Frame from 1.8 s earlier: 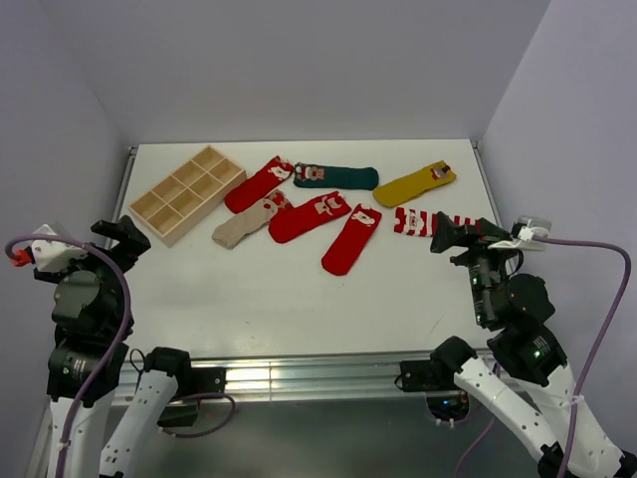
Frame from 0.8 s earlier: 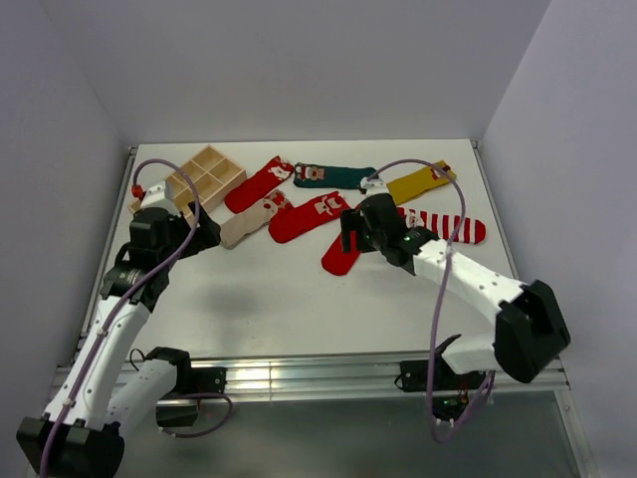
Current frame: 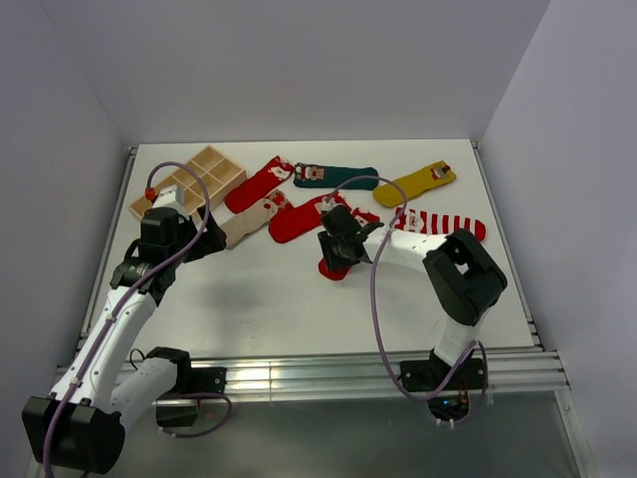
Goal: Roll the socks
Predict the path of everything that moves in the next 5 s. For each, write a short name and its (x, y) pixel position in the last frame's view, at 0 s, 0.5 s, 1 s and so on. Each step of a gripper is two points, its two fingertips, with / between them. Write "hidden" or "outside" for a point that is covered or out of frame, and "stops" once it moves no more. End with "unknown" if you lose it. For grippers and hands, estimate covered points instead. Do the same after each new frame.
red sock with white Santa face: (348, 244) (345, 247) (343, 252) (344, 265) (344, 280) (354, 278) (367, 268) (376, 262) (371, 262) (354, 260) (337, 259)
robot's right gripper: (328, 267)/(341, 264) (294, 265)/(308, 260) (346, 211)/(359, 212) (365, 255)/(379, 258) (331, 268)/(345, 265) (302, 292)/(312, 286) (330, 241)/(342, 242) (375, 238)/(388, 242) (378, 279)/(392, 283) (311, 265)/(324, 265) (342, 291)/(355, 289)

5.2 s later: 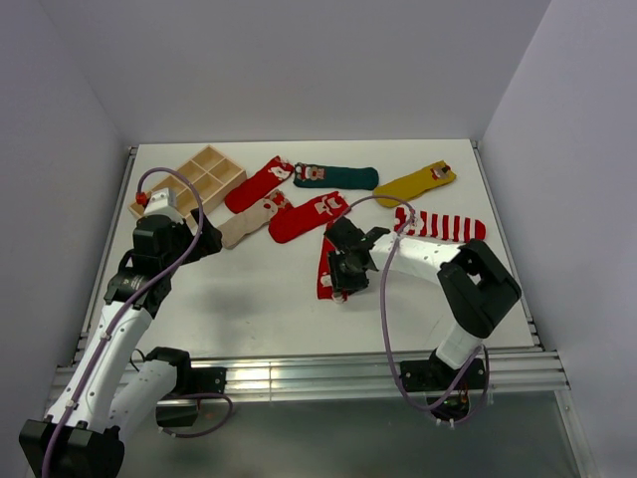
red sock with white Santa face: (334, 260) (326, 261) (325, 260) (323, 260) (321, 261) (319, 262) (321, 260) (323, 259) (327, 257) stops
robot's left gripper: (186, 243)/(219, 233) (186, 243)/(218, 233) (186, 243)/(218, 232) (186, 243)/(218, 232) (186, 243)/(218, 232) (186, 243)/(218, 232) (201, 249)/(230, 236) (245, 272)/(269, 259) (258, 273)/(277, 263) (265, 280)/(279, 273) (278, 275)/(290, 269)
robot's right gripper: (335, 295)/(348, 293) (308, 295)/(319, 290) (318, 296)/(329, 285) (317, 305)/(326, 291) (315, 302)/(322, 291) (307, 298)/(307, 298) (299, 296)/(299, 296) (298, 286)/(298, 286) stops

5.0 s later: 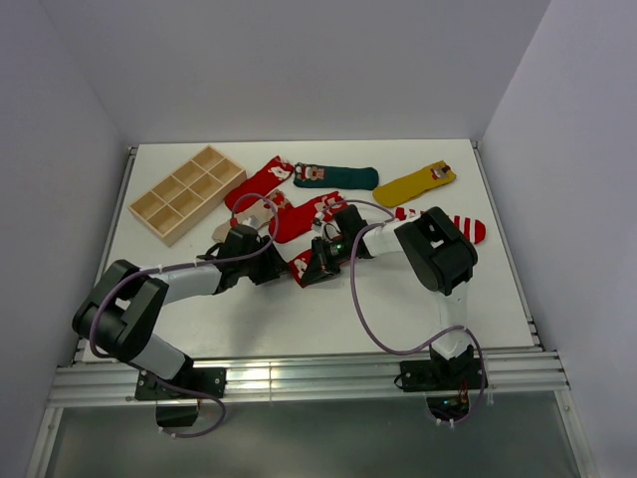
robot's left gripper: (279, 274)/(290, 269) (284, 273)/(290, 270) (290, 271)/(295, 268) (295, 267)/(299, 264) (295, 265)/(300, 261) (286, 260)/(289, 257) (285, 272)/(290, 269) (289, 271)/(294, 268) (289, 269)/(295, 265) (291, 267)/(297, 263) (293, 263)/(296, 260)

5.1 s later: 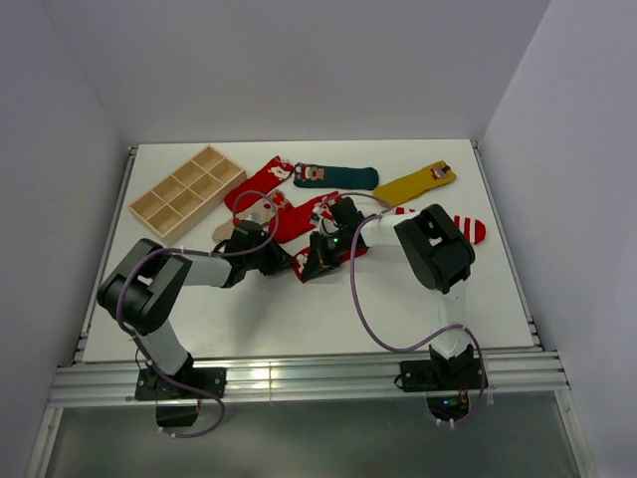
robot's left gripper: (293, 262)/(295, 260) (290, 259)/(290, 259) (288, 259)/(288, 259) (289, 259)/(289, 259) (289, 258)/(289, 258) (289, 257)/(289, 257) (289, 257)/(289, 257) (281, 261)/(291, 255) (272, 257)/(289, 246) (280, 266)/(291, 259) (285, 264)/(295, 258)
robot's right gripper: (303, 278)/(303, 278) (311, 267)/(316, 267) (300, 260)/(304, 259) (296, 273)/(299, 273) (296, 267)/(302, 265) (296, 269)/(303, 265) (294, 272)/(301, 268) (298, 269)/(298, 269) (302, 271)/(302, 271) stops

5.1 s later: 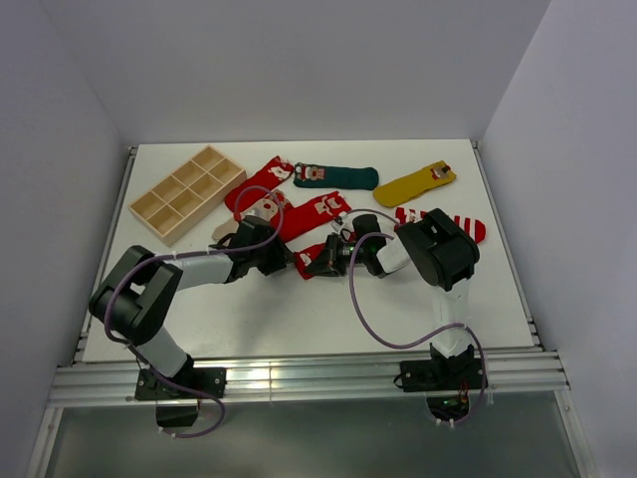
red sock with white Santa face: (333, 254) (335, 254) (339, 253) (341, 252) (340, 252) (340, 253) (339, 253) (337, 254) (336, 258) (336, 263) (344, 271)
robot's left gripper: (285, 264)/(295, 258) (293, 259)/(298, 256) (301, 256)/(303, 255) (304, 255)/(305, 254) (303, 256)/(304, 255) (302, 255)/(303, 255) (301, 255)/(303, 255) (301, 255)/(303, 254) (293, 257)/(298, 254) (276, 268)/(298, 253) (284, 270)/(304, 257)
robot's right gripper: (305, 272)/(305, 272) (306, 272)/(306, 272) (308, 267)/(312, 270) (314, 269)/(324, 267) (306, 267)/(316, 262) (302, 267)/(309, 263) (304, 268)/(312, 264) (304, 270)/(313, 267) (305, 270)/(305, 270) (308, 278)/(308, 278) (317, 285)/(317, 285)

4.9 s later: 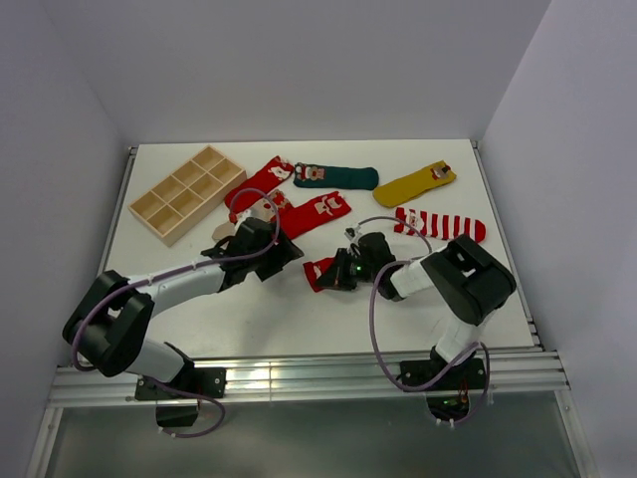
red sock with white Santa face: (343, 271) (345, 272) (345, 273) (345, 274) (342, 271) (332, 262) (327, 260) (327, 258) (327, 259) (330, 260) (340, 261)
robot's left gripper: (281, 267)/(301, 253) (294, 276)/(312, 265) (303, 271)/(311, 267) (310, 268)/(310, 268) (306, 267)/(306, 267) (295, 264)/(295, 264) (291, 262)/(291, 262) (291, 262)/(291, 262) (291, 262)/(291, 262) (279, 269)/(294, 261) (279, 268)/(298, 255)
robot's right gripper: (316, 284)/(316, 284) (316, 285)/(316, 285) (316, 285)/(316, 285) (316, 282)/(318, 284) (338, 254)/(347, 257) (339, 245)/(347, 247) (315, 258)/(326, 255) (295, 279)/(305, 272) (300, 280)/(303, 278) (309, 279)/(309, 279) (322, 281)/(322, 281)

